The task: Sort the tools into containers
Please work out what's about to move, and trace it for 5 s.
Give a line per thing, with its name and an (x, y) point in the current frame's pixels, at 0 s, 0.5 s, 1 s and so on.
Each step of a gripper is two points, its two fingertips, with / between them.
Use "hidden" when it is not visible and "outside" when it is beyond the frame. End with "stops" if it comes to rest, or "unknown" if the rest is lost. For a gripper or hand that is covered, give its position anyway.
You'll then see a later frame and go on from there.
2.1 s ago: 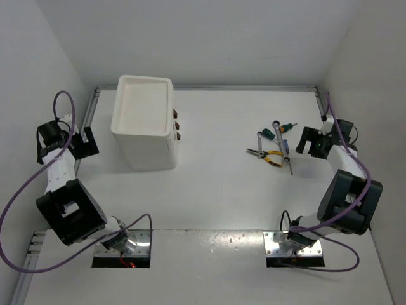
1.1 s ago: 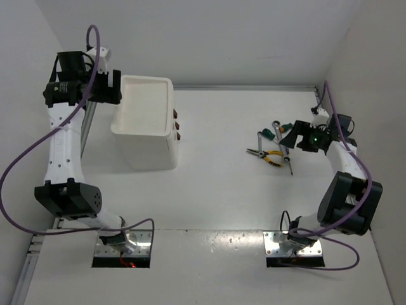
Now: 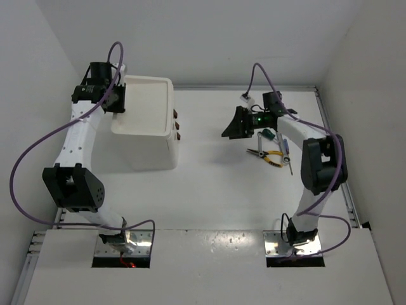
white drawer cabinet: (147, 122) (147, 122) (152, 123) (155, 124) (155, 125) (152, 125) (149, 125) stops
white drawer with brown handle: (156, 140) (156, 140) (161, 141) (163, 142) (163, 142) (165, 142) (170, 142) (181, 142) (185, 142) stops
white drawer with brown handle: (152, 128) (152, 128) (158, 129) (160, 130) (160, 130) (158, 130) (155, 130) stops
robot's left gripper: (118, 108)/(123, 109) (119, 109)/(124, 109) (127, 108)/(131, 109) (131, 108)/(135, 109) (130, 108)/(134, 109) (128, 108)/(132, 109) (119, 111)/(123, 110) (117, 112)/(120, 111) (117, 112)/(121, 111) (101, 111)/(122, 107) (100, 79)/(124, 78)
robot's right gripper: (222, 135)/(229, 137) (201, 133)/(204, 138) (187, 132)/(189, 139) (188, 135)/(190, 142) (186, 137)/(188, 143) (186, 139)/(186, 139) (197, 136)/(197, 137) (205, 137)/(205, 137) (210, 138)/(210, 138) (217, 132)/(219, 137) (230, 110)/(235, 115)

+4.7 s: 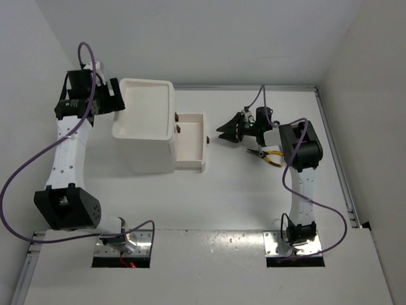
stubby green screwdriver: hidden hidden (270, 135) (270, 135) (270, 135) (264, 126) (229, 122) (191, 132) (186, 145) (189, 149) (189, 149)
robot's left gripper: (102, 106)/(123, 103) (102, 85)/(126, 84) (102, 95)/(127, 94) (107, 100)/(132, 101) (109, 102)/(133, 102) (109, 102)/(133, 102) (107, 103)/(132, 103) (106, 103)/(131, 102) (107, 103)/(131, 102) (109, 104)/(133, 104) (108, 106)/(132, 106)
robot's right gripper: (217, 130)/(219, 136) (246, 105)/(255, 106) (266, 133)/(280, 129) (266, 136)/(278, 131) (264, 137)/(272, 133) (265, 136)/(270, 133) (216, 113)/(221, 111) (185, 124)/(192, 123) (219, 99)/(235, 96) (281, 116)/(300, 119) (282, 118)/(294, 130)

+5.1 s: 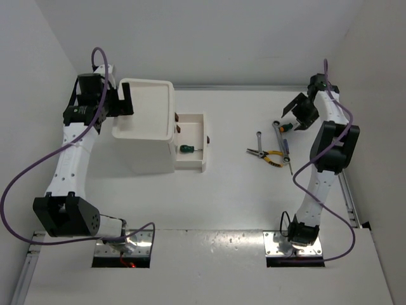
white drawer with brown handle: (185, 142) (185, 142) (185, 142) (185, 142) (185, 142) (185, 142) (185, 142) (185, 142) (185, 142) (184, 142) (176, 142)
stubby green screwdriver with orange cap: (287, 127) (287, 127) (290, 128) (288, 127) (231, 119) (194, 126) (194, 138) (195, 145) (195, 145) (194, 145) (186, 144)
robot's left gripper: (108, 107)/(132, 106) (108, 107)/(132, 107) (108, 109)/(132, 108) (106, 109)/(131, 108) (107, 108)/(131, 107) (104, 109)/(128, 107) (105, 110)/(129, 109) (112, 110)/(127, 110) (120, 112)/(123, 112) stops
robot's right gripper: (283, 118)/(295, 129) (283, 123)/(294, 134) (286, 127)/(293, 134) (284, 127)/(289, 131) (225, 100)/(229, 100) (190, 127)/(194, 128) (191, 118)/(200, 119) (225, 123)/(233, 124) (220, 143)/(227, 142) (209, 144)/(217, 143) (202, 146)/(209, 146)

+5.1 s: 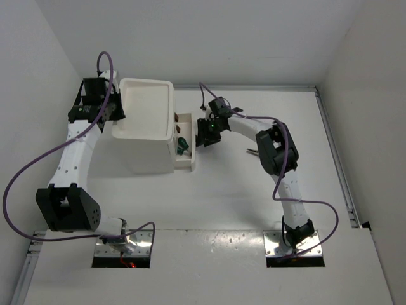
white drawer with brown handle: (174, 142) (163, 142) (157, 142) stops
white drawer with brown handle: (152, 130) (152, 130) (152, 130) (152, 130) (152, 130) (153, 130) (154, 129) (156, 128) (171, 128) (178, 129) (182, 130)
stubby green screwdriver: (181, 151) (172, 151) hidden hidden hidden hidden hidden hidden hidden hidden hidden
stubby green screwdriver with orange cap: (184, 144) (176, 144) hidden hidden hidden hidden hidden hidden hidden hidden hidden
robot's right gripper: (197, 146)/(204, 145) (186, 143)/(193, 144) (178, 145)/(185, 149) (198, 133)/(201, 139) (183, 132)/(183, 138) (181, 130)/(181, 137) (179, 125)/(179, 132) (182, 128)/(182, 129) (198, 128)/(198, 128) (203, 128)/(203, 129) (205, 130)/(205, 130)

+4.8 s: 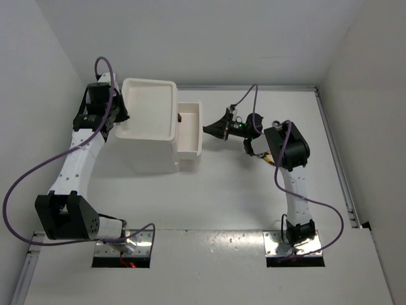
white drawer with brown handle: (180, 130) (188, 130) stops
yellow-handled pliers: (267, 156) (267, 156) (267, 156) (267, 156) (267, 156) (267, 156) (267, 156) (267, 156) (267, 156) (267, 155) (257, 149)
robot's left gripper: (121, 111)/(124, 111) (120, 112)/(124, 111) (106, 115)/(128, 111) (109, 92)/(133, 91) (100, 90)/(126, 90) (106, 95)/(131, 95) (109, 96)/(133, 96) (110, 97)/(134, 97) (111, 98)/(135, 98) stops
robot's right gripper: (205, 130)/(205, 130) (212, 126)/(212, 127) (214, 125)/(213, 131) (253, 105)/(255, 108) (281, 138)/(286, 135) (284, 150)/(287, 145) (273, 149)/(275, 144) (275, 150)/(277, 145) (276, 153)/(277, 148) (274, 155)/(275, 153) (269, 161)/(269, 160)

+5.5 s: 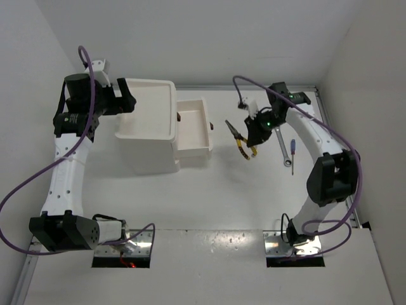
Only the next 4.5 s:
white drawer with brown handle: (188, 129) (188, 129) (188, 129) (188, 129) (188, 129) (186, 129) (183, 129) (162, 129) (153, 130) (154, 130)
yellow-handled pliers: (241, 140) (205, 123) (193, 122) (191, 131) (190, 133) (188, 133) (186, 132) (168, 132) hidden hidden
robot's left gripper: (112, 101)/(135, 100) (106, 102)/(130, 99) (107, 103)/(131, 100) (111, 104)/(132, 102) (122, 110)/(131, 109) (122, 110)/(125, 110) stops
robot's right gripper: (248, 145)/(249, 144) (207, 125)/(209, 125) (197, 127)/(202, 127) (199, 110)/(209, 110) (232, 121)/(241, 121) (214, 133)/(224, 132) (204, 134)/(214, 132) (197, 136)/(207, 134) (176, 150)/(185, 147) (190, 141)/(200, 140)

